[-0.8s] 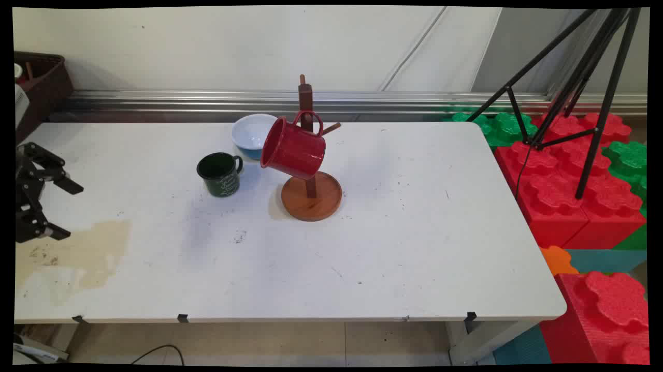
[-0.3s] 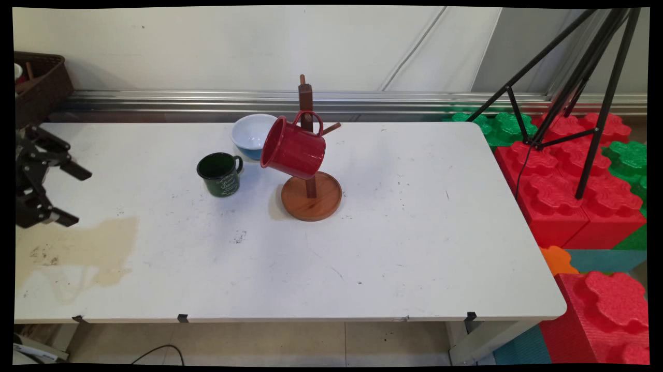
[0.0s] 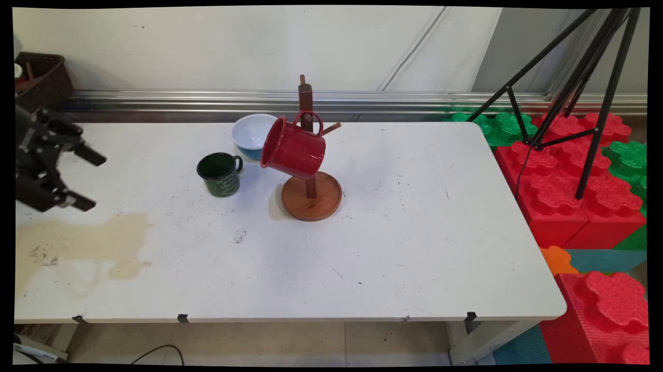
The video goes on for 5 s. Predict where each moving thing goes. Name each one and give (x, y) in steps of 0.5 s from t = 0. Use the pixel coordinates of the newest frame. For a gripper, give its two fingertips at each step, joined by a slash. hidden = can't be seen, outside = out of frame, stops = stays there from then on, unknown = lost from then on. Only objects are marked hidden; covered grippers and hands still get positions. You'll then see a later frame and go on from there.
black robot gripper: (105, 161)/(94, 206) (138, 138)/(133, 179) (175, 131)/(175, 169) (213, 129)/(219, 166) (246, 133)/(256, 166) (272, 141)/(282, 172) (288, 145)/(298, 177) (296, 157)/(303, 172) (290, 159)/(295, 167) (287, 161)/(292, 170) (286, 166)/(291, 175)

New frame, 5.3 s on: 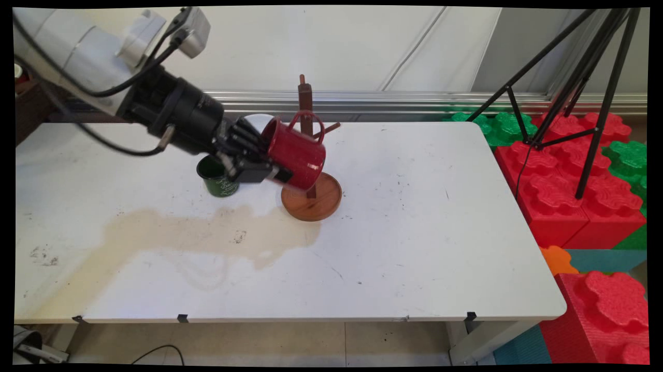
red enamel mug: (293, 153) (250, 187) (197, 192) (162, 190) (146, 189) (147, 192) (151, 195) (155, 199) (166, 203) stops
black robot gripper: (286, 168)/(291, 178) (239, 204)/(242, 213) (186, 208)/(187, 218) (152, 204)/(152, 214) (136, 203)/(136, 212) (137, 204)/(137, 213) (142, 207)/(142, 215) (147, 209)/(147, 217) (158, 212)/(158, 220) (162, 211)/(161, 223) (167, 203)/(162, 233)

